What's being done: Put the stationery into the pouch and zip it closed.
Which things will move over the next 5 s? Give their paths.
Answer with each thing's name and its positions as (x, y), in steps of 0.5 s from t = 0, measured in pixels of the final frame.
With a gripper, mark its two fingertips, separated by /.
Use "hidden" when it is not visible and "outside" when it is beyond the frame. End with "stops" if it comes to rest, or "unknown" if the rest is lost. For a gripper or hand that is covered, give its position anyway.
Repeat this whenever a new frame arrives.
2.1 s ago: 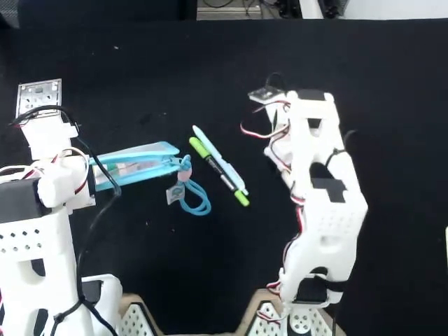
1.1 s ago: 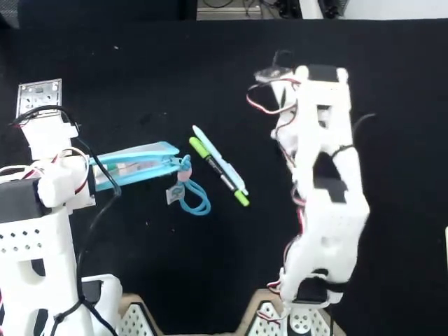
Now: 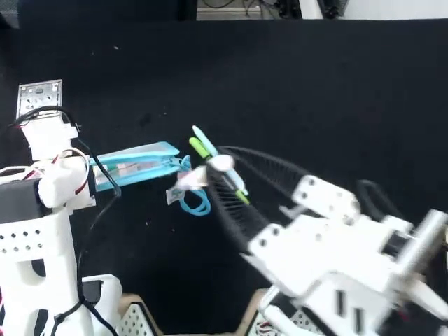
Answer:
white pen: (203, 174) (148, 157) (139, 169) stops
light blue pen: (221, 160) (221, 160) (221, 160) (221, 160) (221, 160) (224, 158) (248, 152) (285, 167) (286, 168) (287, 166) (287, 156)
green and black highlighter: (219, 171) (219, 171) (219, 171) (219, 171) (219, 171) (222, 169) (243, 166) (286, 186) (284, 192) stops
right gripper: (208, 164)/(218, 148) (147, 145)/(157, 132) (141, 163)/(158, 141) (170, 159)/(185, 133) (225, 161)/(246, 146) (228, 164)/(246, 153) (246, 158)/(258, 151) (287, 163)/(300, 157) (288, 140)/(305, 135) (267, 132)/(284, 129) (276, 126)/(285, 124)

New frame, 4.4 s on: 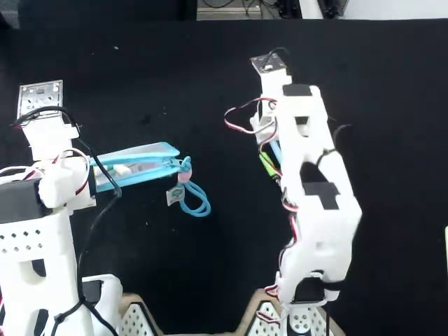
light blue pen: (287, 167) (286, 160) (287, 149) (281, 159) (234, 172) (166, 168) (153, 159) (143, 161) (138, 168) stops
right gripper: (265, 133)/(284, 129) (275, 129)/(284, 127) (277, 114)/(286, 112) (267, 116)/(280, 110) (232, 150)/(244, 139) (164, 157)/(175, 143) (149, 147)/(158, 133) (139, 152)/(149, 139) (146, 164)/(174, 131) (204, 133)/(216, 123) (272, 153)/(290, 147)

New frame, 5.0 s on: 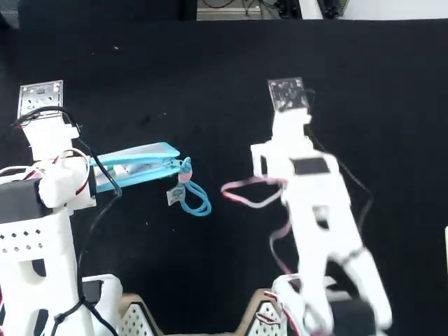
green and black highlighter: hidden hidden (284, 192) (286, 185) (267, 176) (212, 165) (157, 153) (143, 160) (139, 169) stops
right gripper: (272, 153)/(290, 147) (268, 155)/(283, 150) (264, 158)/(277, 154) (267, 145)/(279, 141) (247, 139)/(263, 132) (203, 142)/(218, 131) (158, 144)/(172, 129) (143, 151)/(154, 139) (137, 166)/(164, 136) (150, 174)/(174, 146) (162, 181)/(184, 155)

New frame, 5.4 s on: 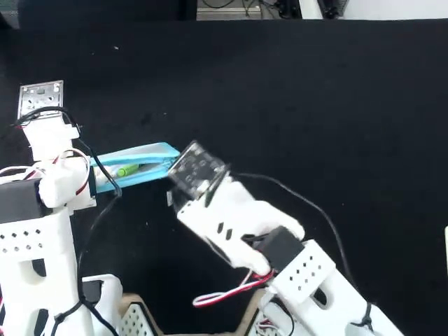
translucent pouch with blue zipper: (133, 167) (132, 168) (132, 168) (133, 168) (135, 171) (135, 169) (134, 167) (132, 162) (133, 163) (139, 175) (152, 163)
white pen: (132, 170) (131, 171) (131, 172) (132, 171) (132, 176) (131, 173) (130, 170) (129, 164) (129, 166) (131, 186) (149, 180)
green and black highlighter: (139, 168) (138, 169) (138, 170) (139, 169) (139, 174) (139, 171) (139, 168) (138, 162) (139, 162) (143, 176) hidden
left gripper: (85, 167)/(91, 168) (85, 167)/(90, 168) (85, 167)/(90, 169) (85, 167)/(91, 169) (87, 168)/(92, 169) (86, 166)/(92, 167) (86, 164)/(91, 165) (81, 157)/(95, 159) (66, 142)/(95, 146) (43, 122)/(85, 125) (46, 151)/(87, 152)
right gripper: (172, 188)/(193, 162) (173, 180)/(191, 164) (172, 182)/(185, 163) (174, 176)/(184, 159) (179, 190)/(185, 181) (179, 184)/(184, 176) (179, 178)/(184, 170) (175, 168)/(179, 161) (174, 156)/(178, 149) (183, 144)/(188, 136) (179, 123)/(184, 114)

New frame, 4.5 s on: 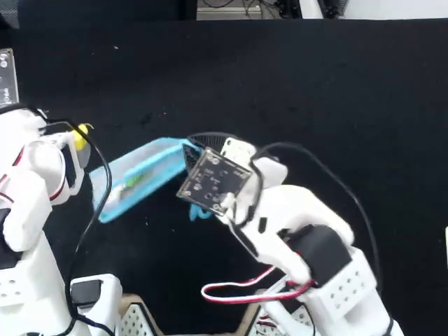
translucent pouch with blue zipper: (139, 175) (152, 163) (163, 158) (175, 168) (188, 186) (177, 226) (167, 223) (163, 212) (162, 210) (162, 208) (164, 195)
white pen: (131, 186) (149, 180) (162, 182) (174, 175) (188, 158) (174, 210) (162, 203) (157, 186) (157, 182) (157, 181) (156, 169)
left gripper: (43, 122)/(85, 125) (46, 151)/(87, 152) (77, 152)/(115, 154) (98, 143)/(135, 146) (100, 138)/(139, 141) (112, 151)/(149, 155) (108, 154)/(143, 155) (102, 156)/(137, 155) (106, 151)/(139, 150) (111, 146)/(141, 146) (112, 147)/(139, 147)
right gripper: (183, 144)/(188, 136) (179, 123)/(184, 114) (180, 116)/(186, 107) (178, 126)/(183, 117) (171, 141)/(176, 132) (160, 121)/(165, 113) (186, 146)/(200, 134) (184, 220)/(195, 193) (165, 256)/(183, 210) (157, 282)/(174, 221) (157, 261)/(182, 205)

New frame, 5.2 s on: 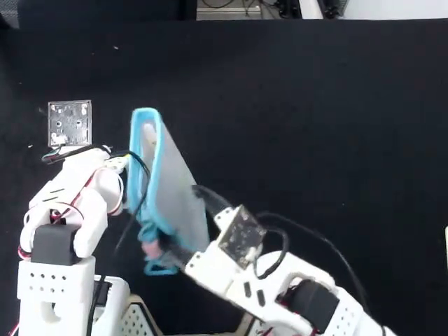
translucent pouch with blue zipper: (166, 186) (178, 179) (178, 177) (180, 180) (182, 192) (182, 199) (179, 198) (181, 198) (186, 197) (191, 196) (199, 194)
white pen: (155, 160) (171, 156) (169, 155) (171, 158) (172, 170) (172, 175) (169, 173) (172, 172) (179, 171) (186, 170) (197, 169)
left gripper: (112, 147)/(139, 148) (132, 150)/(157, 158) (134, 155)/(158, 162) (138, 159)/(164, 173) (139, 160)/(164, 177) (139, 160)/(162, 173) (131, 156)/(154, 167) (135, 157)/(156, 167) (143, 162)/(163, 172) (153, 168)/(172, 179) (163, 171)/(183, 186)
right gripper: (158, 237)/(193, 187) (181, 228)/(216, 177) (189, 223)/(223, 171) (190, 220)/(228, 167) (198, 241)/(232, 182) (191, 298)/(207, 231) (163, 308)/(173, 243) (198, 238)/(229, 184) (201, 191)/(232, 154) (191, 155)/(216, 135) (197, 139)/(215, 127)

